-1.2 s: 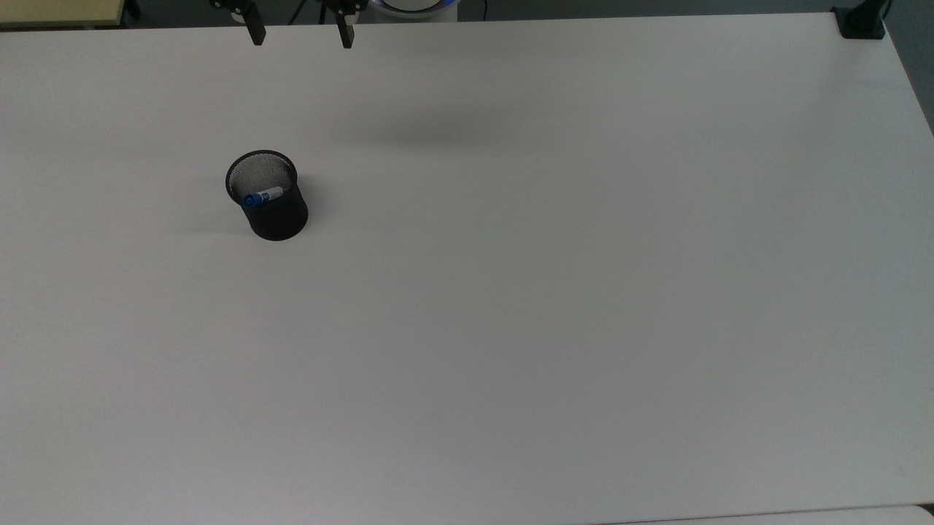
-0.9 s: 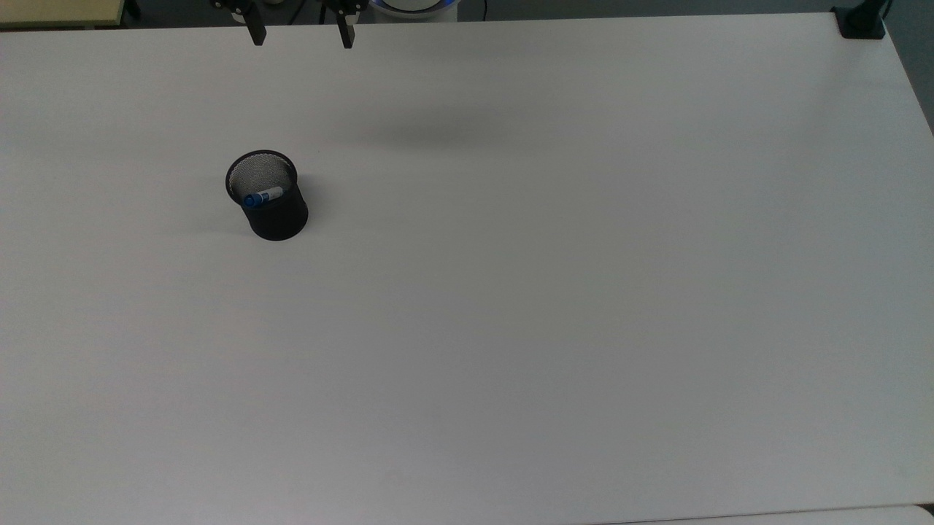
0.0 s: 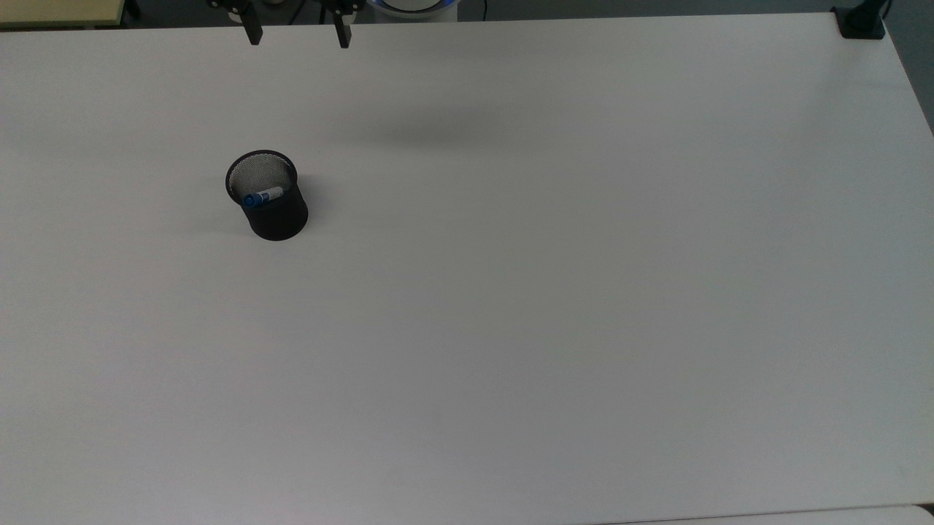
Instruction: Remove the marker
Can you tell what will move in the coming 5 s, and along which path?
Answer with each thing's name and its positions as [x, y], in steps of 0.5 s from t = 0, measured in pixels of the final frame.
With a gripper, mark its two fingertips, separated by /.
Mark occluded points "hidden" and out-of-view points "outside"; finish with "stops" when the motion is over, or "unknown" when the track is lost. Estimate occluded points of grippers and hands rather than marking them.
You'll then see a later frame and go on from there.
white marker with blue cap: [267, 195] [267, 195] [267, 195] [267, 195] [265, 195] [256, 184] [240, 143] [272, 92] [347, 109] [391, 164] [396, 197]
gripper: [260, 41]/[341, 44] [196, 50]/[279, 49] [180, 127]/[258, 130] [205, 196]/[266, 201] [228, 204]/[252, 206] [238, 206]/[251, 207] [214, 142]/[228, 144] [243, 71]/[258, 72] [351, 134]/[364, 134] [391, 193]/[403, 193] [390, 232]/[402, 233]

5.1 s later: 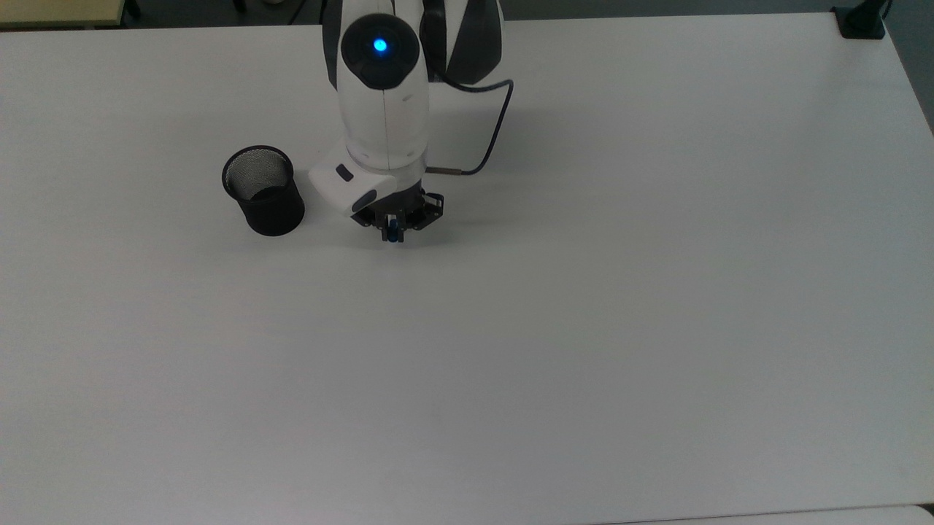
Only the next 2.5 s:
gripper: [388, 239]/[400, 240] [378, 252]/[413, 255] [348, 215]/[413, 225] [332, 109]/[406, 124] [313, 44]/[389, 60] [260, 36]/[341, 41]

